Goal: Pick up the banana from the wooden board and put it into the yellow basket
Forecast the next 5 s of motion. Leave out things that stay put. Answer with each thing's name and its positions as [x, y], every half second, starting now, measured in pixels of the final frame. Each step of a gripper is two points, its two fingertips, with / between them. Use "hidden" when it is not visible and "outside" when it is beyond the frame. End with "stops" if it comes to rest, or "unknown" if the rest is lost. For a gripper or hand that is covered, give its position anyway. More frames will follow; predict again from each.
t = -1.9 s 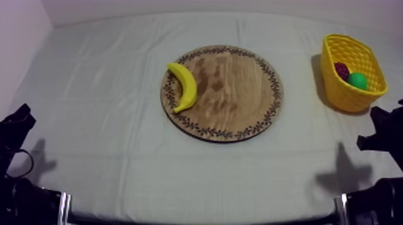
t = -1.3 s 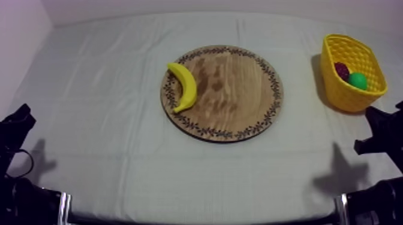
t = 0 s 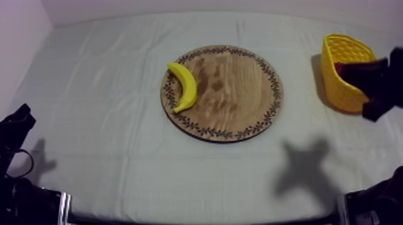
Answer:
yellow banana: [188, 87] [188, 87] [188, 87] [188, 87] [188, 87] [188, 87] [188, 87] [188, 87] [186, 87] [186, 83] [197, 58]
robot's right gripper: [334, 72]/[334, 72] [304, 3]/[304, 3] outside [189, 25]/[192, 24] [175, 37]/[216, 23] [177, 76]/[217, 60] [172, 89]/[208, 75] [167, 99]/[201, 86] [174, 95]/[195, 89] [178, 94]/[192, 90] [178, 62]/[193, 57]

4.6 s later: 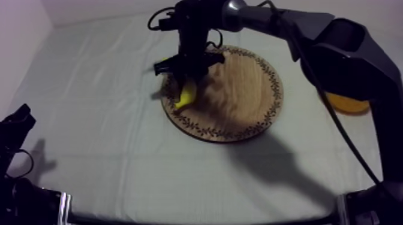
yellow banana: [186, 82] [199, 52] [213, 22] [270, 18] [329, 23] [349, 35] [369, 48] [346, 61] [350, 70] stops
robot's right gripper: [178, 90]/[192, 86] [178, 53]/[195, 48] [195, 29]/[212, 25] [252, 19]/[268, 16] [314, 29]/[328, 28] [354, 35]/[368, 35] [349, 55]/[362, 55] [327, 61]/[355, 64] [328, 61]/[360, 65] [348, 40]/[380, 47] [367, 47]/[384, 50]

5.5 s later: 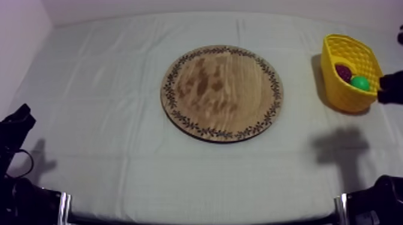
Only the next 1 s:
robot's right gripper: [375, 83]/[380, 82] [370, 106]/[370, 106] [372, 113]/[372, 113]

